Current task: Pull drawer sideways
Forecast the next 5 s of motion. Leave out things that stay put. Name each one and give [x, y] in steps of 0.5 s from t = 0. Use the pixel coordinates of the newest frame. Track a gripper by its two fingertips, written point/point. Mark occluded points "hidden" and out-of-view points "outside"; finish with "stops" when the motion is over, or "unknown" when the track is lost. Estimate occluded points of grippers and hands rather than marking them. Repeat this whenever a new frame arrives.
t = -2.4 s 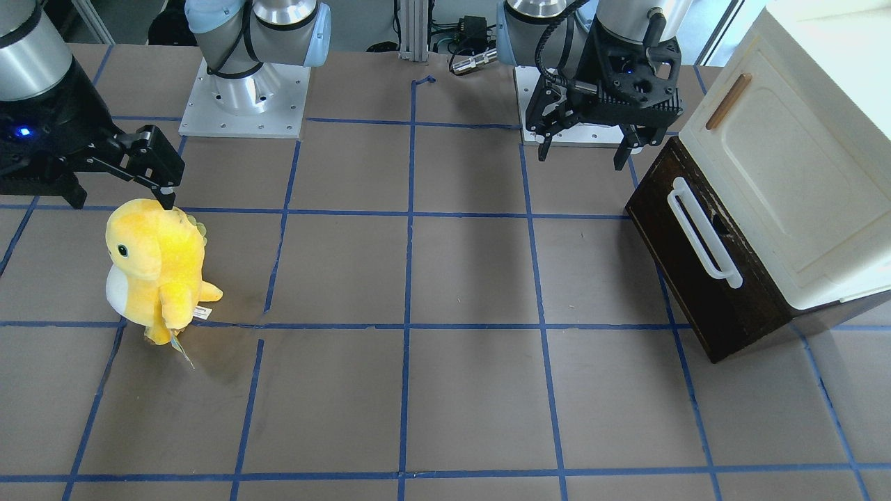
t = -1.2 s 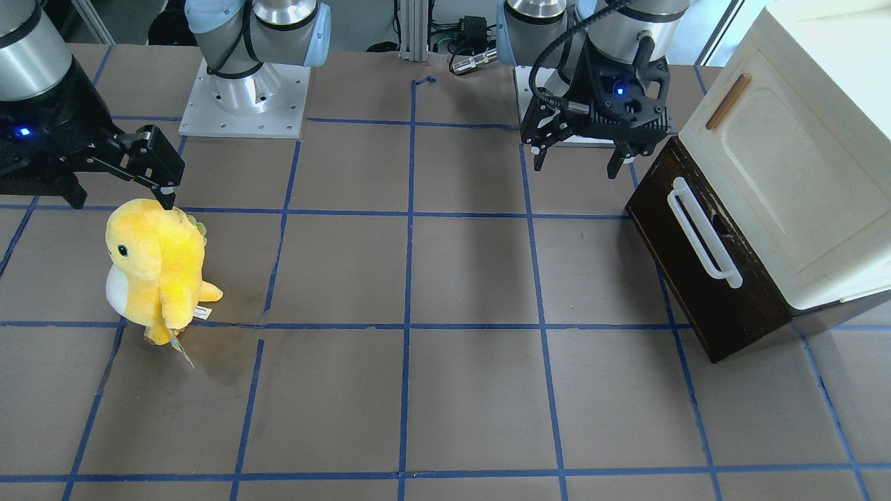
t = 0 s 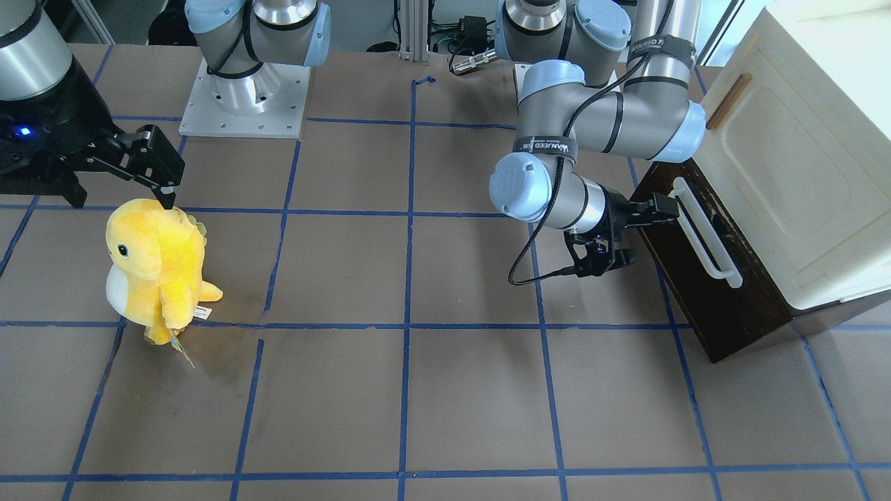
robot's left gripper: [672, 220]/[622, 235] [694, 234]/[652, 247] [710, 239]/[669, 250] [719, 240]/[678, 251] [728, 240]/[687, 250] [719, 243]/[705, 246] [716, 244]/[704, 247] [710, 246]/[699, 249] [705, 249]/[694, 251] [701, 252]/[691, 254] [697, 254]/[686, 257]

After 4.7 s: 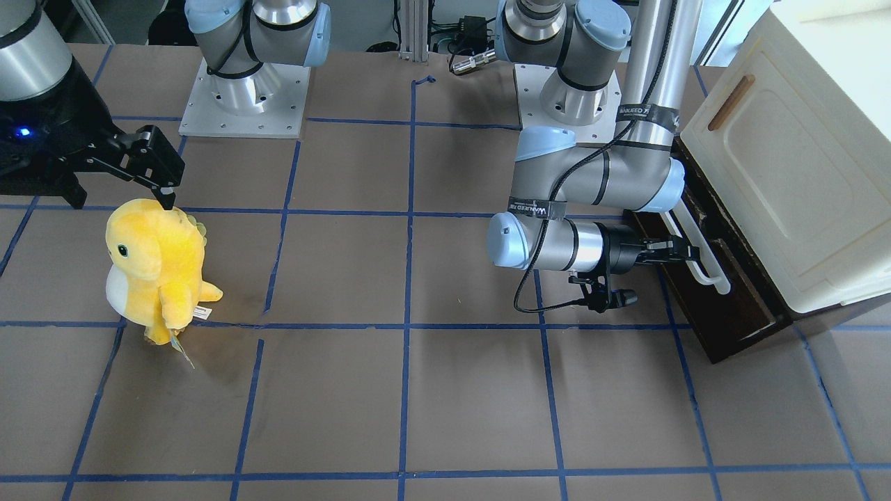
dark brown drawer with white handle: [753, 239] [747, 242] [740, 244] [735, 246] [729, 247] [722, 249] [714, 250] stops
robot's left gripper: [699, 253]/[688, 255] [694, 255]/[683, 257] [685, 260]/[674, 262] [677, 262]/[667, 264] [672, 263]/[662, 265] [662, 268]/[652, 270] [643, 274]/[642, 274] [641, 271]/[639, 271] [636, 258]/[595, 261] [609, 225]/[545, 227] [586, 193]/[520, 190]

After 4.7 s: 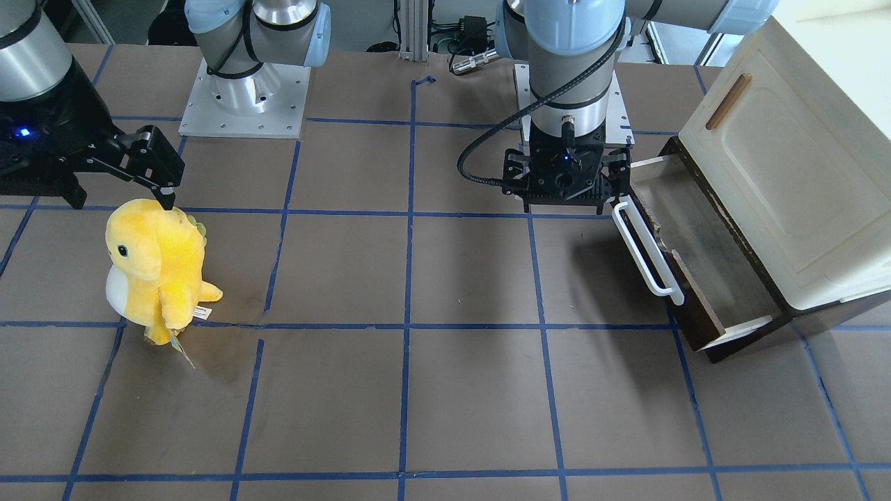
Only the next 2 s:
robot's left gripper: [597, 211]/[532, 211] [587, 185]/[519, 180] [593, 173]/[523, 166] [597, 165]/[526, 157] [599, 163]/[528, 156]

